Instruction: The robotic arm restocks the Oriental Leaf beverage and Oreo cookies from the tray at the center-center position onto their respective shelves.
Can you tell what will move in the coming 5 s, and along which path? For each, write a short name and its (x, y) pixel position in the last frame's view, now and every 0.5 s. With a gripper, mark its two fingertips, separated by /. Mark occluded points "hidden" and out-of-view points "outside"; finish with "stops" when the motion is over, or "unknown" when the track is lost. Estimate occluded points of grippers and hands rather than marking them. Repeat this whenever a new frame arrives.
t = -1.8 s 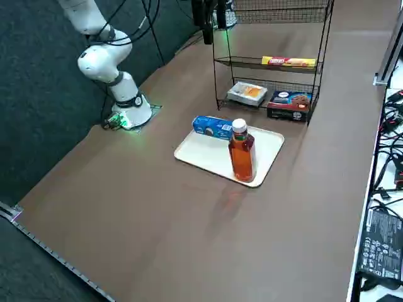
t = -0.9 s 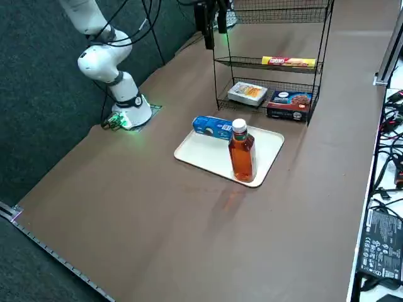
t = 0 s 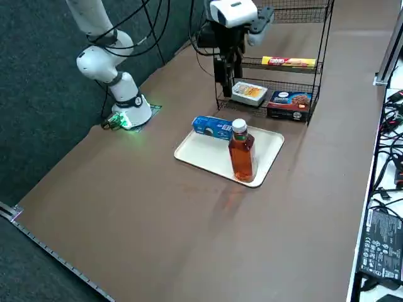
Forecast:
black two-finger gripper: (227, 96)/(238, 77) (230, 114)/(241, 95) (234, 132)/(243, 113) (235, 135)/(244, 115) (236, 137)/(245, 118) (236, 140)/(246, 120) (235, 142)/(244, 122) (233, 143)/(243, 124) (234, 144)/(244, 126) stops

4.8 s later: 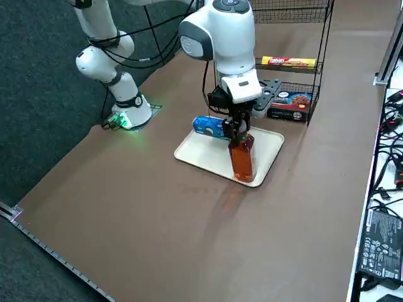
amber tea bottle with white cap: (242, 153) (242, 153) (242, 153) (242, 153) (242, 150) (241, 137) (239, 113) (236, 89) (234, 68) (233, 56) (232, 43)
black two-finger gripper: (236, 146)/(245, 127) (235, 146)/(245, 128) (235, 147)/(244, 128) (236, 145)/(244, 130) (236, 140)/(243, 128) (235, 127)/(242, 116) (231, 104)/(239, 93) (227, 80)/(236, 70) (224, 61)/(233, 51) (223, 51)/(232, 43) (222, 41)/(230, 34)

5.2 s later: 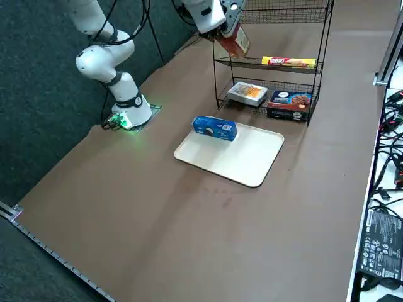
amber tea bottle with white cap: (231, 37) (235, 41) (239, 43) (243, 44) (245, 45) (245, 47) (246, 48) (246, 49) stops
black two-finger gripper: (221, 36)/(230, 30) (225, 40)/(234, 34) (229, 42)/(238, 36) (232, 43)/(242, 37) (234, 44)/(245, 38) (235, 46)/(246, 40) (237, 48)/(247, 42) (237, 49)/(249, 44) (235, 50)/(250, 44) (233, 51)/(250, 44) (231, 51)/(250, 43)

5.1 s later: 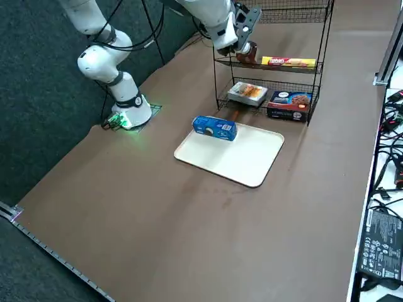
black two-finger gripper: (231, 52)/(250, 43) (224, 71)/(241, 62) (218, 90)/(231, 80) (211, 109)/(222, 99) (211, 117)/(221, 106) (211, 124)/(220, 113) (211, 130)/(220, 119) (210, 135)/(219, 123) (211, 137)/(220, 125) (213, 140)/(220, 127) (214, 140)/(221, 128)

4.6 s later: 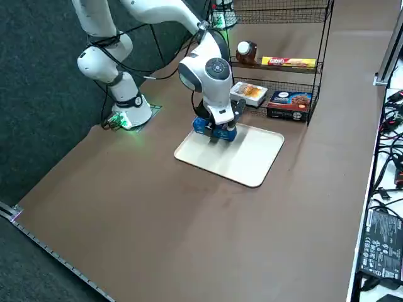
blue Oreo box: (214, 128) (215, 128) (216, 128) (217, 123) (218, 92) (220, 61) (221, 35) hidden hidden hidden hidden
black two-finger gripper: (213, 140)/(220, 127) (214, 140)/(221, 128) (215, 140)/(222, 128) (217, 135)/(222, 124) (216, 104)/(222, 91) (216, 73)/(222, 58) (216, 48)/(222, 31) outside outside outside outside

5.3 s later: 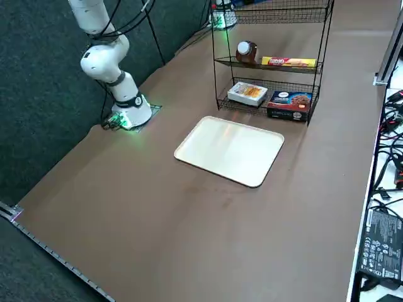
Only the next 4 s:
blue Oreo box: (252, 0) (257, 3) (261, 6) (265, 9) stops
black two-finger gripper: outside outside outside (244, 11)/(255, 2) (234, 25)/(246, 13) (225, 40)/(237, 23) (222, 39)/(235, 22) (219, 38)/(232, 22) (217, 37)/(230, 21)

